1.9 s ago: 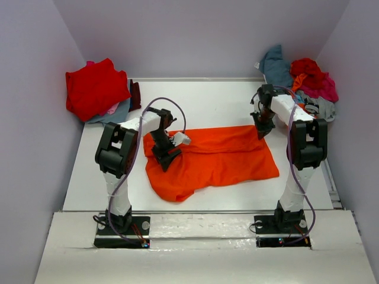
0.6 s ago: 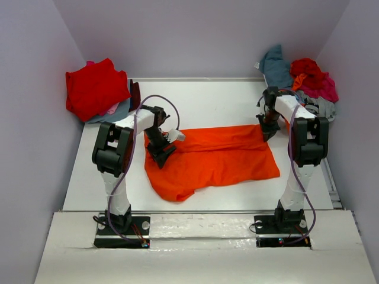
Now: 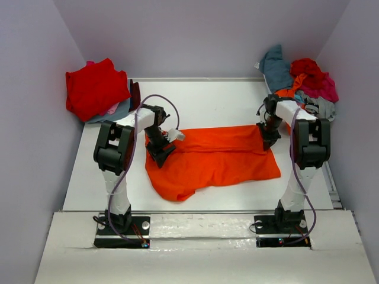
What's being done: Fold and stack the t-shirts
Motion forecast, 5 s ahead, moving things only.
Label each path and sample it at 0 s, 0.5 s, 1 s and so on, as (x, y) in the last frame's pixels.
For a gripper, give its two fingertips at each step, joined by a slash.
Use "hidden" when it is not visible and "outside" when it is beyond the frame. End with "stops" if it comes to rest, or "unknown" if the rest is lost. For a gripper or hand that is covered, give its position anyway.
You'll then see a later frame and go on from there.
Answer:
robot's left gripper: (156, 161)/(161, 168) (156, 161)/(161, 168) (157, 148)/(163, 156) (157, 129)/(164, 137) (157, 139)/(164, 145) (155, 136)/(162, 143) (153, 143)/(160, 150) (156, 148)/(161, 155) (156, 155)/(159, 159) (153, 162)/(154, 167) (150, 163)/(151, 168)
robot's right gripper: (266, 150)/(266, 150) (260, 151)/(273, 149) (256, 143)/(267, 142) (254, 146)/(263, 146) (254, 147)/(263, 146) (254, 147)/(263, 146) (254, 147)/(263, 147) (255, 148)/(263, 147) stops

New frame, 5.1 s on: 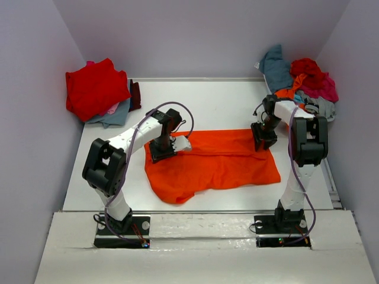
robot's left gripper: (154, 158)/(155, 163) (167, 146)/(170, 153) (172, 149)/(174, 156) (167, 158)/(170, 164) (169, 164)/(170, 171) (173, 156)/(175, 164) (170, 139)/(173, 145) (171, 149)/(174, 155) (173, 155)/(176, 160) (173, 159)/(175, 162) (173, 159)/(173, 159)

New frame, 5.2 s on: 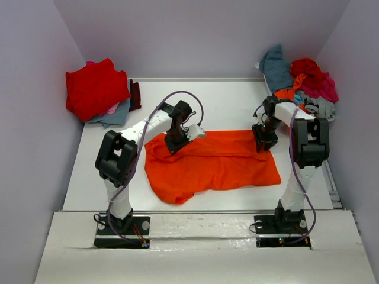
robot's left gripper: (174, 155)/(174, 155) (174, 153)/(176, 157) (176, 147)/(180, 153) (171, 149)/(176, 154) (169, 148)/(174, 153) (169, 148)/(174, 153) (168, 152)/(172, 157) (170, 152)/(175, 157) (174, 150)/(178, 154) (169, 148)/(173, 152) (171, 151)/(175, 155)

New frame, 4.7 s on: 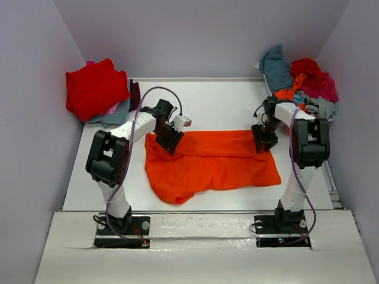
robot's left gripper: (169, 150)/(174, 154) (172, 153)/(176, 157) (172, 154)/(176, 157) (175, 154)/(176, 155) (172, 152)/(172, 152) (169, 158)/(169, 158) (169, 167)/(169, 167) (171, 166)/(172, 170) (172, 161)/(175, 170) (166, 149)/(172, 158) (166, 155)/(172, 162)
robot's right gripper: (258, 152)/(266, 151) (258, 152)/(266, 151) (258, 152)/(266, 151) (258, 152)/(266, 151) (258, 152)/(266, 151) (258, 152)/(266, 151) (259, 153)/(267, 152) (258, 152)/(268, 151) (259, 152)/(269, 151) (259, 154)/(268, 153) (260, 163)/(269, 162)

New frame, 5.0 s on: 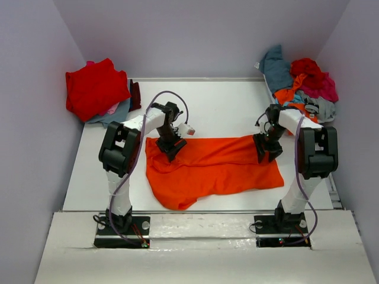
robot's left gripper: (166, 155)/(172, 162) (166, 156)/(173, 163) (166, 156)/(172, 162) (163, 156)/(169, 162) (160, 156)/(166, 161) (160, 156)/(166, 161) (160, 156)/(166, 161) (159, 156)/(166, 161) (158, 156)/(165, 161) (157, 156)/(163, 162) (153, 159)/(159, 165)
robot's right gripper: (260, 163)/(269, 162) (261, 162)/(268, 161) (262, 163)/(265, 163) (265, 163)/(265, 163) (268, 162)/(268, 162) (274, 161)/(274, 161) (269, 160)/(281, 158) (264, 149)/(274, 149) (263, 152)/(266, 152) (264, 156)/(264, 156) (264, 156)/(264, 156)

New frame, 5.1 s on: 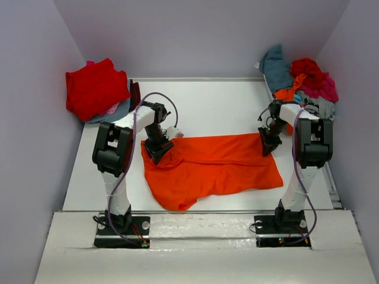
robot's left gripper: (152, 159)/(157, 164) (151, 157)/(155, 165) (156, 159)/(157, 163) (159, 148)/(163, 156) (167, 149)/(171, 155) (167, 154)/(170, 158) (166, 161)/(166, 161) (166, 164)/(166, 164) (161, 171)/(163, 179) (165, 154)/(169, 162) (158, 154)/(165, 159)
robot's right gripper: (264, 156)/(264, 156) (264, 156)/(264, 156) (264, 156)/(264, 156) (264, 156)/(264, 156) (264, 156)/(264, 156) (264, 156)/(264, 156) (265, 157)/(265, 157) (265, 157)/(265, 157) (266, 159)/(266, 159) (266, 153)/(269, 153) (263, 141)/(266, 141)

